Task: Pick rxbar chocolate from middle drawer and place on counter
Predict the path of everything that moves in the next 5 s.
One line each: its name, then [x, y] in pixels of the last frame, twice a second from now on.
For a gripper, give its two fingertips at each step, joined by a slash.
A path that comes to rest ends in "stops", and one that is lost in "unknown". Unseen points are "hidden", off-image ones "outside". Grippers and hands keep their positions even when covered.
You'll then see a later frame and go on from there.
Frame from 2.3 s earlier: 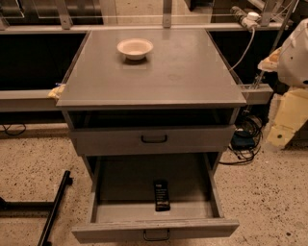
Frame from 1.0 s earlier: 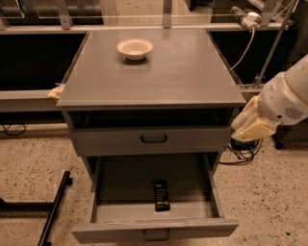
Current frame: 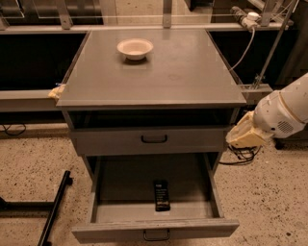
robot gripper with yellow fingers: [227, 137]/[228, 142] [198, 159]/[198, 163] [182, 168]/[182, 172] [172, 172]/[173, 175] [163, 175]/[163, 178] [167, 177]/[167, 181] [168, 179]/[169, 183] [167, 182]/[168, 186] [166, 187]/[167, 190] [165, 184]/[166, 198] [166, 168]/[167, 215]

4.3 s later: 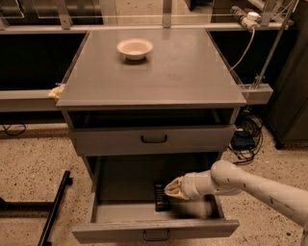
robot gripper with yellow fingers: [165, 189]/[166, 193] [166, 173]/[167, 210] [166, 169]/[167, 216] [165, 171]/[166, 217] [165, 173]/[165, 218] [163, 173]/[163, 218] [162, 174]/[162, 218] [162, 175]/[162, 219] [161, 177]/[160, 215] [159, 181]/[158, 208] [158, 183]/[158, 204]

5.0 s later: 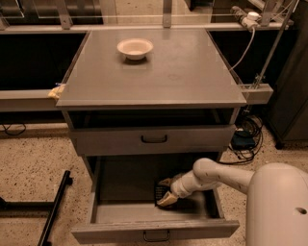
black rxbar chocolate bar: [162, 194] [164, 195] [168, 194] [176, 190] [183, 173] [187, 158] [188, 155] [188, 143] [190, 122] [190, 107] [185, 98]
robot gripper with yellow fingers: [158, 183]/[158, 204] [160, 185]/[160, 205] [165, 183]/[164, 204] [172, 179]/[171, 201] [179, 161]/[178, 185] [182, 145]/[182, 170] [183, 141]/[182, 167] [182, 129]/[182, 157] [183, 107]/[184, 137] [182, 91]/[184, 124] [178, 84]/[179, 113]

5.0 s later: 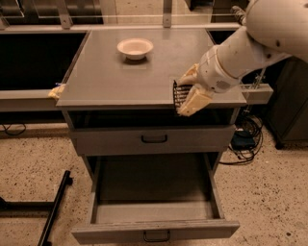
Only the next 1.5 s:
black rxbar chocolate bar: [185, 98] [179, 82] [176, 76] [174, 74]
robot gripper with yellow fingers: [178, 84]/[179, 113] [173, 68]/[172, 95] [170, 63]/[169, 88] [169, 62]/[168, 86]

